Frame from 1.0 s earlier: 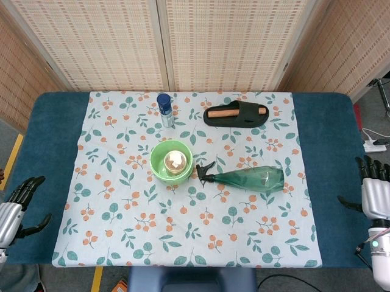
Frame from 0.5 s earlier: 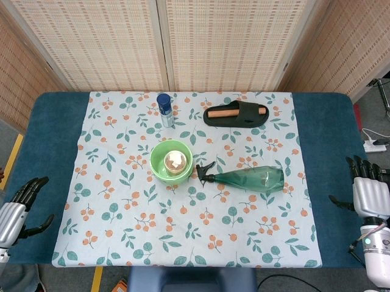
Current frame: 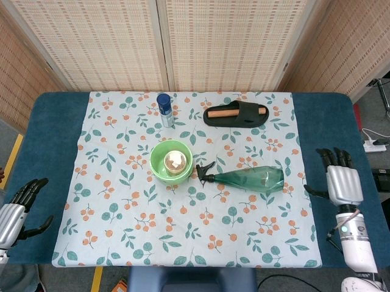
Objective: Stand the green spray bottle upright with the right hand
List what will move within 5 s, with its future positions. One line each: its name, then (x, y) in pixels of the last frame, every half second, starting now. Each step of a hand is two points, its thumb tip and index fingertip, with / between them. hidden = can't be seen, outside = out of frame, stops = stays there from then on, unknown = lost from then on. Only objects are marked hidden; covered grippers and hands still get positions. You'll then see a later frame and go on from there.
green spray bottle: (247, 178) (247, 178) (247, 178) (247, 178) (247, 178) (248, 178) (252, 180) (240, 169) (239, 159) (247, 162) (251, 163)
left robot hand: (52, 216)/(48, 179) (49, 216)/(44, 179) (45, 217)/(40, 179) (49, 219)/(45, 182) (52, 221)/(49, 183) (52, 220)/(48, 182) (52, 220)/(49, 182) (54, 220)/(51, 184) (57, 221)/(56, 186) stops
right robot hand: (305, 186)/(316, 150) (246, 181)/(248, 148) (228, 189)/(226, 160) (226, 189)/(224, 162) (223, 187)/(221, 161) (222, 184)/(221, 160) (223, 182)/(225, 158) (218, 173)/(224, 156) (241, 164)/(252, 151) (248, 165)/(260, 149) (251, 164)/(263, 148)

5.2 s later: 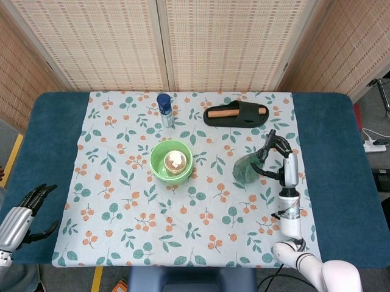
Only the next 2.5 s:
right robot hand: (251, 164)/(263, 148) (251, 164)/(264, 148) (249, 168)/(259, 146) (249, 172)/(265, 138) (264, 180)/(280, 142) (308, 192)/(318, 153)

